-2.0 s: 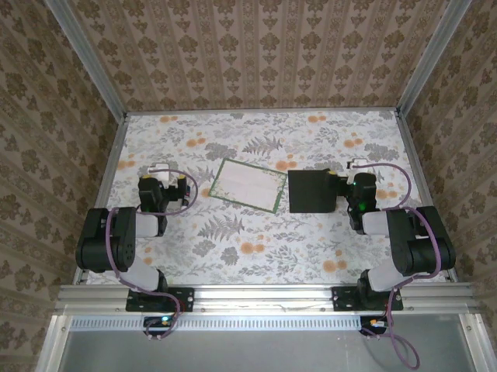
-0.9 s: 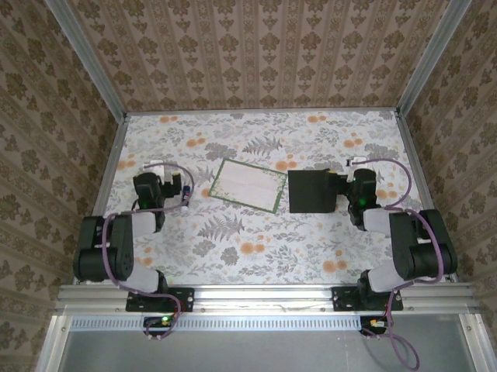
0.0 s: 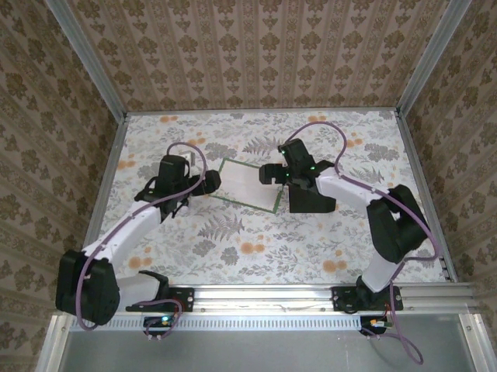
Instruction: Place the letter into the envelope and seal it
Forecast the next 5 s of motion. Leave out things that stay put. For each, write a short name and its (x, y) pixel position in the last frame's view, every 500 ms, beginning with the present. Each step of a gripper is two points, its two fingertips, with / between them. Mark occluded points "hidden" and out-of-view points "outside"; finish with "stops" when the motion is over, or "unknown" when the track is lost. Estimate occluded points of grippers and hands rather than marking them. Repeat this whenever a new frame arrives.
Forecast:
robot's left gripper: (191, 182)/(216, 177) (198, 189)/(222, 184) (198, 194)/(222, 188) (199, 194)/(222, 188) (198, 193)/(222, 188) (202, 191)/(226, 187) (210, 190)/(233, 186) (217, 189)/(239, 185) (219, 175)/(240, 171) (221, 181)/(238, 178) (219, 187)/(228, 186)
robot's right gripper: (265, 174)/(289, 174) (267, 180)/(279, 181) (272, 180)/(273, 180) (276, 180)/(277, 180) stops

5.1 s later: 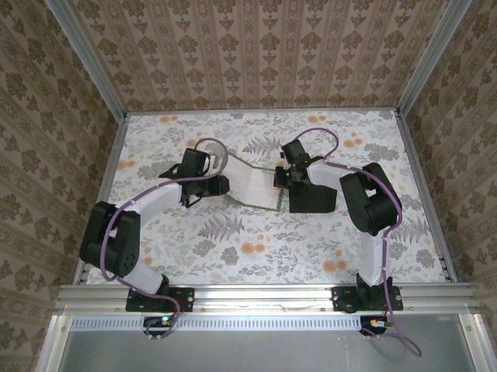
white letter with green border: (249, 183) (250, 183) (251, 183) (245, 179) (240, 175) (229, 157) (225, 162) (236, 167) (247, 173) (256, 180) (261, 185)
robot's left gripper: (220, 188)/(227, 187) (219, 189)/(222, 188) (218, 189)/(219, 189) (217, 187)/(217, 187) (213, 179)/(213, 179) (212, 158)/(213, 158) (218, 157)/(218, 157) (228, 166)/(228, 166) (225, 170)/(226, 170) (237, 179)/(237, 179) (245, 183)/(246, 183)
robot's right gripper: (278, 182)/(278, 182) (279, 181)/(279, 181) (279, 181)/(280, 181) (280, 181)/(281, 181) (279, 171)/(282, 171) (275, 169)/(288, 171) (274, 173)/(290, 175) (269, 159)/(286, 163) (268, 156)/(287, 162) (267, 150)/(284, 162) (265, 147)/(280, 161)

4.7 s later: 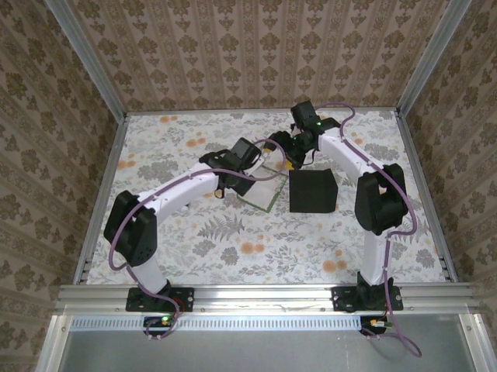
white letter with green border: (259, 183) (262, 186) (262, 186) (262, 187) (261, 186) (257, 185) (255, 181) (250, 164) (244, 153) (239, 150) (236, 149)
robot's left gripper: (241, 180)/(241, 180) (247, 185)/(247, 186) (249, 186)/(249, 186) (250, 186)/(250, 187) (243, 180)/(254, 192) (207, 160)/(230, 171) (203, 172)/(222, 174) (205, 163)/(219, 161) (210, 156)/(222, 153) (217, 149)/(228, 147) (222, 144)/(230, 142)
robot's right gripper: (267, 151)/(283, 164) (264, 151)/(278, 164) (265, 156)/(274, 165) (267, 161)/(270, 165) (269, 166)/(269, 166) (269, 172)/(270, 172) (262, 164)/(262, 165) (254, 146)/(254, 146) (247, 133)/(247, 133) (244, 132)/(244, 132) (242, 130)/(242, 131)

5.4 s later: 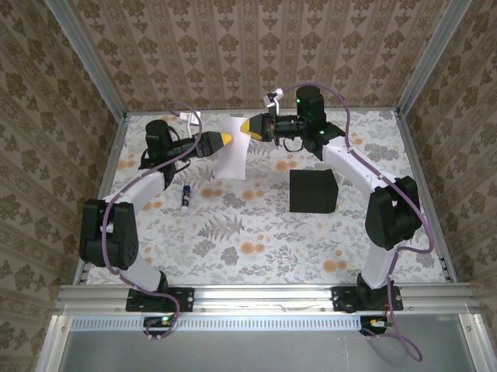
white letter with green border: (234, 148) (238, 148) (237, 150) (237, 153) (236, 154) (234, 152) (233, 143) (227, 138) (221, 136) stops
robot's left gripper: (225, 139)/(230, 138) (227, 136)/(230, 135) (229, 137)/(231, 136) (228, 138)/(229, 137) (228, 137)/(229, 136) (226, 135)/(226, 135) (220, 129)/(220, 129) (214, 122)/(214, 122) (205, 124)/(205, 124) stops
robot's right gripper: (241, 129)/(241, 130) (247, 130)/(247, 130) (250, 132)/(250, 132) (251, 138)/(251, 139) (252, 142)/(252, 142) (252, 137)/(257, 145) (260, 146)/(267, 153) (263, 149)/(269, 156) (244, 154)/(249, 168) (227, 153)/(229, 168) (224, 144)/(223, 158)

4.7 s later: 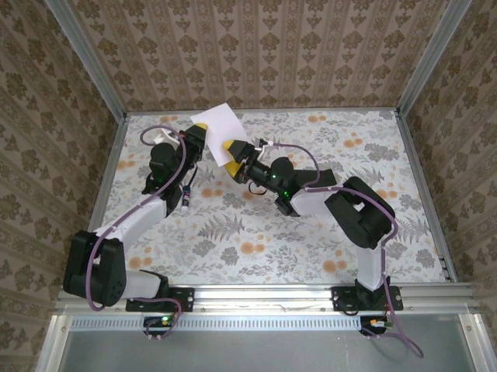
white letter with green border: (221, 135) (221, 136) (222, 137) (225, 138) (235, 138) (249, 135) (248, 144) (248, 149) (249, 147) stops
robot's left gripper: (204, 126)/(204, 126) (204, 127)/(204, 127) (204, 128)/(204, 128) (204, 131)/(204, 130) (202, 135)/(203, 128) (167, 121)/(184, 108) (216, 138)/(231, 138) (228, 143)/(241, 145) (233, 149)/(244, 149) (242, 141)/(247, 140) (246, 144)/(249, 143)
robot's right gripper: (225, 145)/(225, 160) (224, 144)/(224, 157) (227, 149)/(227, 156) (229, 150)/(229, 150) (235, 146)/(235, 146) (253, 144)/(253, 144) (256, 152)/(256, 152) (255, 156)/(255, 156) (252, 152)/(253, 152) stops

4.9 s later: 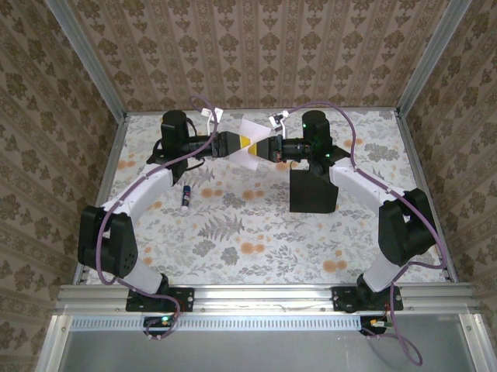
white letter with green border: (248, 144) (249, 144) (249, 141) (250, 135) (255, 131) (259, 129) (257, 132) (256, 139) (257, 141) stops
robot's left gripper: (246, 143)/(249, 142) (245, 145)/(247, 145) (242, 143)/(242, 143) (246, 137)/(246, 137) (253, 132)/(253, 132) (253, 131)/(253, 131) (251, 132)/(251, 131) (245, 130)/(246, 128) stops
robot's right gripper: (250, 150)/(250, 150) (250, 150)/(250, 150) (256, 146)/(262, 149) (267, 148)/(275, 151) (264, 144)/(268, 146) (261, 145)/(262, 147) (262, 146)/(262, 146) (262, 155)/(262, 155) (262, 156)/(263, 157) (260, 145)/(261, 146) (262, 143)/(263, 143)

